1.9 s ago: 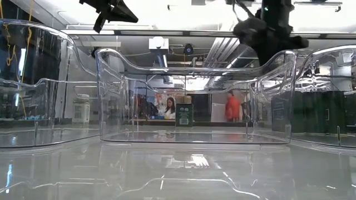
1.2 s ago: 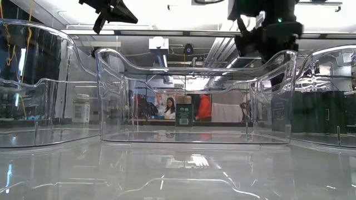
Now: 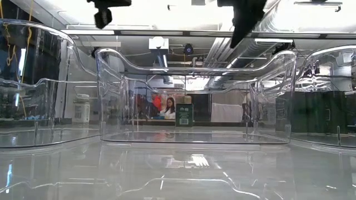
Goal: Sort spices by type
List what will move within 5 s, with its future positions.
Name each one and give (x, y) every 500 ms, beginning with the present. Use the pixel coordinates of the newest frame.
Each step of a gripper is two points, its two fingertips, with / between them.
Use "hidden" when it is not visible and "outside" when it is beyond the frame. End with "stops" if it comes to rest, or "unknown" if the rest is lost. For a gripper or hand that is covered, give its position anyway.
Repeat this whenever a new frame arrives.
green black pepper tin: hidden hidden hidden hidden hidden hidden (75, 103) (73, 103) (83, 103) (150, 103) (225, 104)
robot's left gripper: (132, 5)/(132, 5) outside outside outside outside (72, 32)/(72, 32) (113, 27)/(113, 27) (72, 7)/(72, 7) (83, 55)/(83, 55) (157, 42)/(157, 42) (277, 5)/(277, 5)
robot's right gripper: (232, 48)/(232, 48) (219, 51)/(219, 52) (216, 52)/(216, 52) (217, 52)/(217, 52) (226, 35)/(226, 35) (240, 20)/(240, 20) (236, 7)/(236, 7) outside outside outside outside

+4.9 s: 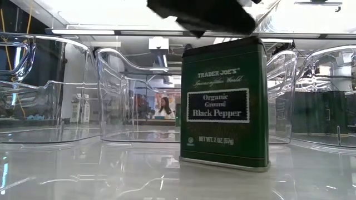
green black pepper tin: (225, 104) (225, 104) (225, 104) (225, 104) (225, 104) (225, 104) (225, 104) (230, 51) (279, 8) (330, 51) (345, 83)
clear plastic bin: (196, 102) (196, 102) (196, 102) (196, 102) (196, 102) (196, 102) (197, 102) (202, 102) stops
robot's left gripper: (257, 26)/(257, 26) outside outside outside outside outside outside outside outside stops
robot's right gripper: outside outside outside outside/(230, 36) (238, 25)/(242, 52) (231, 25)/(238, 55) (253, 85)/(254, 102) (243, 69)/(242, 85) outside outside (348, 86)/outside

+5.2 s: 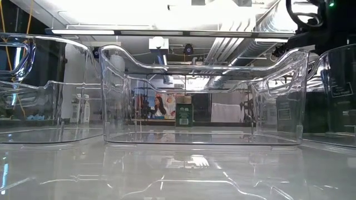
green black pepper tin: (342, 88) (336, 89) (343, 108) (345, 113) (345, 113) (339, 113) stops
robot's right gripper: (343, 86)/outside (339, 86)/(353, 84) (336, 87)/outside outside outside outside (279, 12)/(279, 12) outside outside outside outside

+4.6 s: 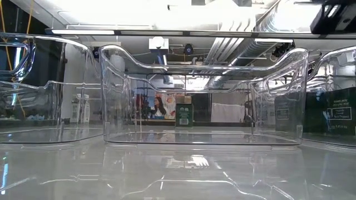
green black pepper tin: hidden hidden hidden hidden hidden hidden hidden hidden (337, 11) (323, 31) (322, 71)
robot's right gripper: outside outside outside outside outside outside outside outside outside (320, 31)/(328, 36) (313, 75)/(324, 77)

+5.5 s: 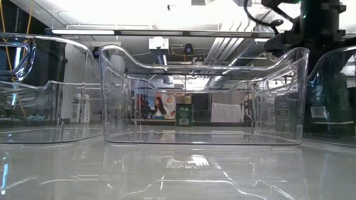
green black pepper tin: (329, 98) (327, 111) (327, 112) (328, 112) stops
robot's left gripper: outside outside outside outside outside outside outside (132, 4)/(132, 4) (167, 27)/(167, 27) (149, 17)/(149, 17) (149, 19)/(149, 19)
robot's right gripper: (310, 93)/(323, 93) (307, 95)/(327, 94) (305, 78)/(324, 78) (303, 83)/(304, 84) (310, 98)/(310, 98) (303, 85)/(303, 85) (220, 36)/(220, 36) (182, 72)/(188, 77) (178, 87)/(180, 89) (182, 97)/(182, 97) (185, 103)/(185, 103)

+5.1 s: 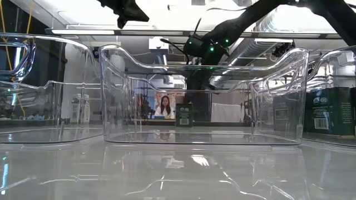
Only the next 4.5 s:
green black pepper tin: (184, 115) (184, 123) (184, 123) (187, 124) (190, 124) (193, 124) (193, 124) (193, 124) (192, 124) (186, 119)
robot's left gripper: (149, 21)/(149, 21) (148, 22)/(148, 22) (145, 26)/(145, 26) (143, 29)/(143, 29) (154, 47)/(154, 47) (177, 106)/(177, 106) (187, 113)/(187, 113) (189, 123)/(189, 123) (186, 126)/(186, 126) (185, 127)/(185, 127)
robot's right gripper: (185, 103)/(185, 103) (190, 103)/(190, 103) (184, 111)/(184, 111) (191, 122)/(191, 122) (201, 95)/(201, 95) (215, 92)/(215, 92) (208, 95)/(208, 95) (204, 120)/(204, 120) (202, 129)/(202, 129) (191, 110)/(191, 110)

